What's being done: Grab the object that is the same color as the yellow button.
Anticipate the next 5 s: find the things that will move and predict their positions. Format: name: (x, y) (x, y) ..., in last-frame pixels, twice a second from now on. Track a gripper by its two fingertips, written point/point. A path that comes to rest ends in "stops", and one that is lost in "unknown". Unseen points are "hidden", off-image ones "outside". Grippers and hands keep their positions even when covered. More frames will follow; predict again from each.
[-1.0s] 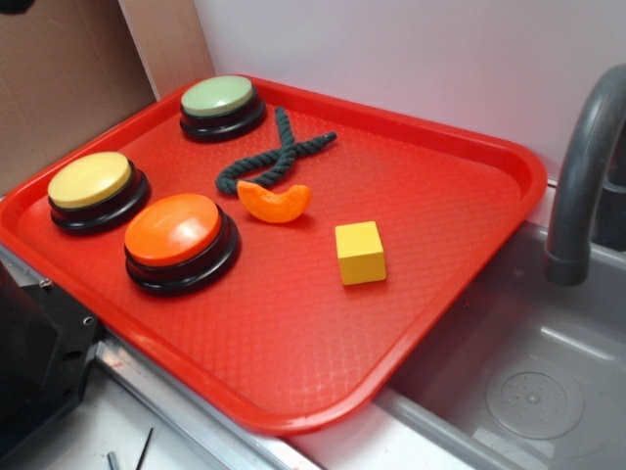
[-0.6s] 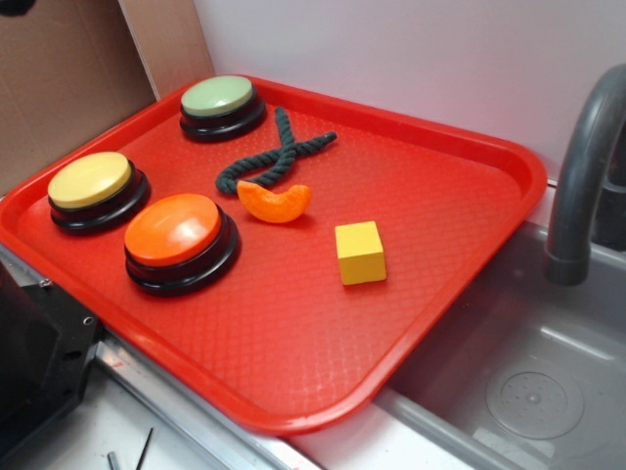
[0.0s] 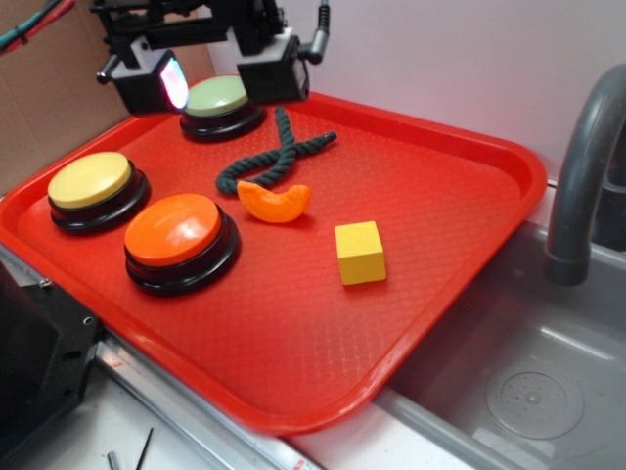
yellow block: (360, 254) (360, 254) (360, 254) (360, 254) (363, 257) (368, 261) (371, 269) (378, 286) stops
robot's right gripper: (181, 112)/(275, 104) (188, 118)/(283, 101) (213, 139)/(305, 123) (308, 225)/(391, 212) (347, 256)/(432, 251) (344, 243)/(434, 239) (346, 244)/(438, 241) (364, 276)/(456, 276) (337, 272)/(430, 272) (316, 250)/(413, 245) (338, 298)/(434, 278)

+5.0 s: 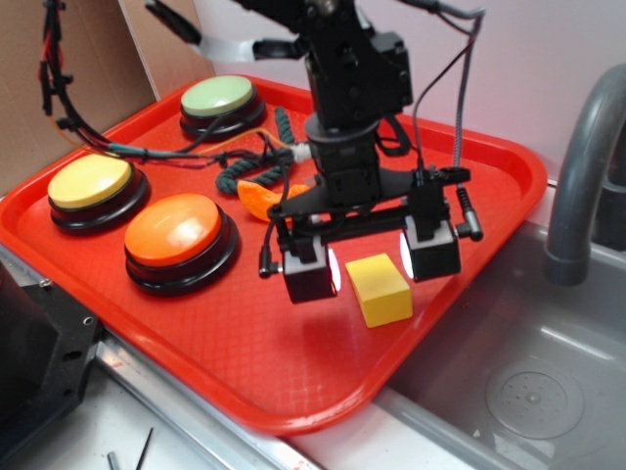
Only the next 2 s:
yellow block: (379, 290) (376, 290) (342, 295) (345, 289) (347, 282)
robot's right gripper: (338, 298)/(434, 278) (336, 318)/(429, 297) (298, 320)/(392, 315) (313, 318)/(403, 327) (329, 319)/(398, 326)

